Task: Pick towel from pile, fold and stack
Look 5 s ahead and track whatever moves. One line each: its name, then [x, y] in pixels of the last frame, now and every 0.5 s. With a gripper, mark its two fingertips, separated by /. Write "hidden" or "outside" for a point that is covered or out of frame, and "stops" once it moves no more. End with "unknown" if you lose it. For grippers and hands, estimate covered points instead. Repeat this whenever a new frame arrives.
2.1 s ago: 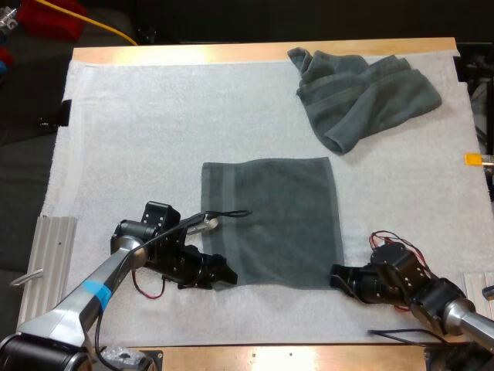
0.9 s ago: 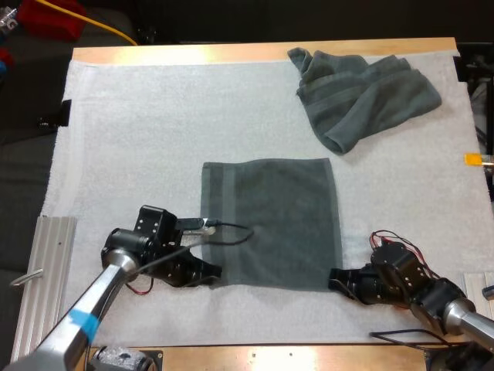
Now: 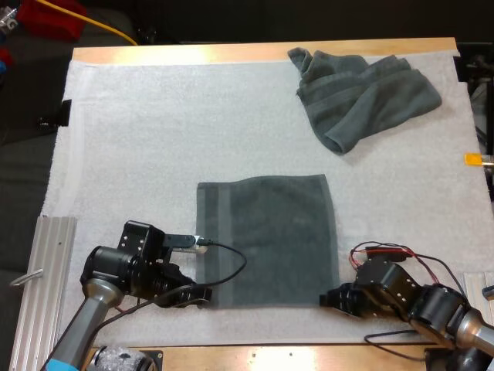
grey towel: [266, 243] [264, 257] [263, 253] [262, 249] [261, 240] [261, 235] stops
robot's left gripper: [203, 293]/[203, 293] [198, 314]/[198, 314] [201, 319]/[201, 319] [207, 280]/[207, 280] [202, 255]/[202, 255] [199, 237]/[199, 237] [199, 239]/[199, 239] [187, 239]/[210, 226] [185, 220]/[210, 208] [178, 211]/[205, 203] [169, 224]/[198, 220]
robot's right gripper: [331, 291]/[332, 291] [330, 295]/[332, 294] [332, 302]/[333, 301] [321, 266]/[322, 266] [314, 234]/[315, 234] [309, 210]/[310, 211] [309, 209]/[310, 209] [303, 197]/[318, 200] [289, 178]/[314, 181] [282, 190]/[305, 190] [297, 205]/[322, 201]

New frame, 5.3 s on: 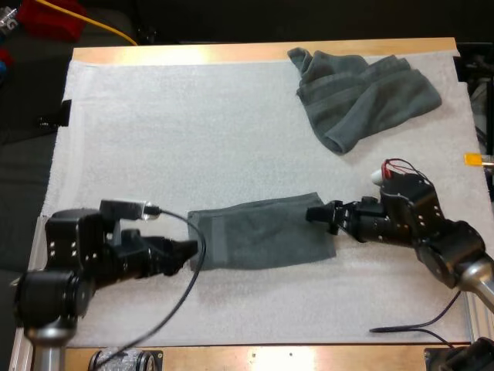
grey towel: [262, 233] [262, 233] [262, 233] [262, 233] [262, 233] [262, 233] [262, 233] [269, 233] [285, 233] [327, 233] [334, 231]
robot's left gripper: [168, 241]/[196, 238] [163, 265]/[192, 265] [163, 265]/[192, 265] [163, 265]/[192, 265] [163, 265]/[192, 265] [163, 265]/[192, 265] [163, 265]/[192, 265] [166, 266]/[194, 266] [166, 266]/[194, 266] [170, 267]/[197, 268] [174, 268]/[199, 270]
robot's right gripper: [309, 214]/[335, 207] [328, 222]/[358, 214] [367, 207]/[401, 200] [372, 210]/[400, 206] [351, 215]/[370, 213] [328, 219]/[345, 219] [304, 228]/[322, 227] [307, 233]/[316, 232] [342, 231]/[344, 231] [387, 232]/[388, 232] [391, 219]/[392, 218]

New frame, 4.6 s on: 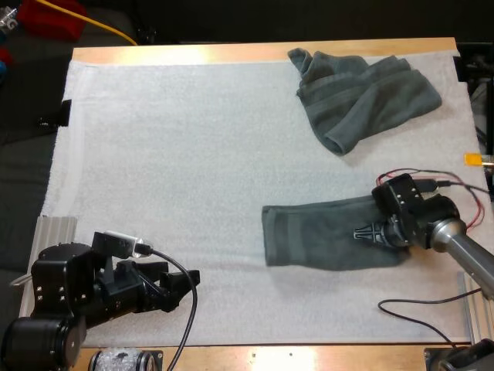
grey towel: [336, 233] [334, 231] [317, 231] [309, 233] [305, 235] stops
robot's left gripper: [170, 267]/[197, 268] [174, 268]/[199, 270] [174, 268]/[199, 270] [174, 268]/[199, 270] [174, 268]/[199, 270] [174, 268]/[199, 270] [174, 268]/[199, 270] [174, 268]/[199, 270] [174, 261]/[199, 264] [176, 254]/[202, 256] [185, 231]/[208, 228]
robot's right gripper: [393, 229]/[395, 229] [382, 218]/[383, 218] [335, 223]/[337, 223] [302, 229]/[303, 228] [292, 235]/[293, 235] [284, 234]/[295, 232] [264, 247]/[286, 240] [268, 243]/[291, 232] [299, 236]/[323, 220] [305, 236]/[339, 212] [304, 237]/[341, 211]

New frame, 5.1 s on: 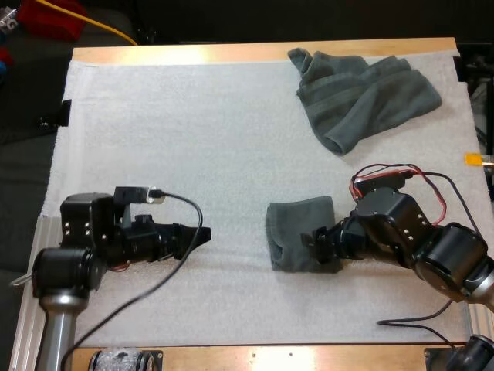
grey towel: [303, 236] [303, 236] [303, 236] [303, 236] [303, 236] [307, 236] [309, 237] [309, 237] [274, 227] [221, 217] [175, 213]
robot's left gripper: [186, 228]/[210, 224] [213, 215]/[236, 210] [236, 216]/[259, 210] [255, 228]/[281, 222] [267, 235]/[293, 226] [286, 242]/[311, 232] [298, 244]/[313, 238] [307, 244]/[309, 243] [272, 218]/[274, 218] [211, 213]/[214, 213] [156, 208]/[159, 207]

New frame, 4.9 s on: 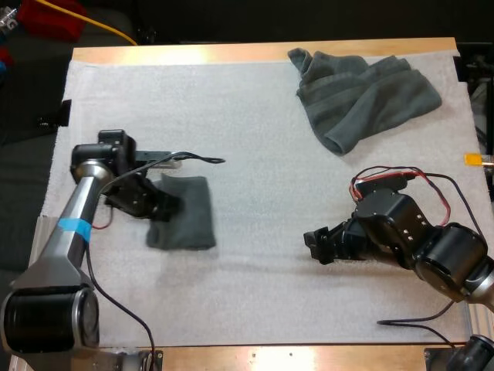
grey towel: [182, 213] [147, 209] [137, 210] [135, 211] stops
robot's left gripper: [166, 209]/[168, 208] [134, 202]/[137, 202] [113, 201]/[127, 201] [78, 198]/[115, 199] [77, 187]/[117, 183] [98, 192]/[137, 186] [98, 192]/[137, 186] [101, 198]/[138, 192] [114, 213]/[149, 206] [120, 226]/[153, 219] [115, 209]/[149, 202]

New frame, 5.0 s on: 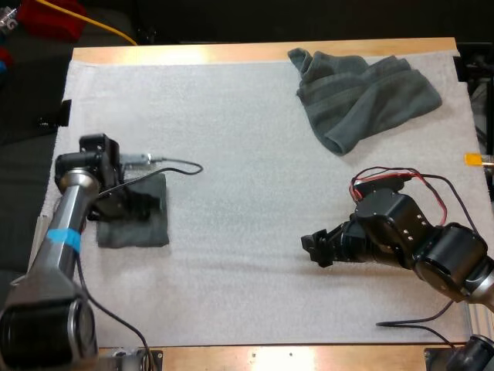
robot's left gripper: [115, 209]/[149, 202] [108, 174]/[144, 167] [124, 168]/[162, 166] [125, 168]/[163, 167] [100, 171]/[143, 172] [68, 204]/[119, 208] [51, 289]/[107, 297] [87, 315]/[134, 324] [103, 285]/[146, 293] [112, 267]/[154, 274] [111, 266]/[153, 273]
robot's right gripper: [305, 241]/[341, 215] [305, 226]/[343, 201] [360, 183]/[403, 168] [437, 174]/[486, 172] [452, 175]/outside [465, 200]/outside [474, 236]/outside [469, 258]/outside [451, 255]/outside [442, 257]/outside [437, 263]/[489, 260]

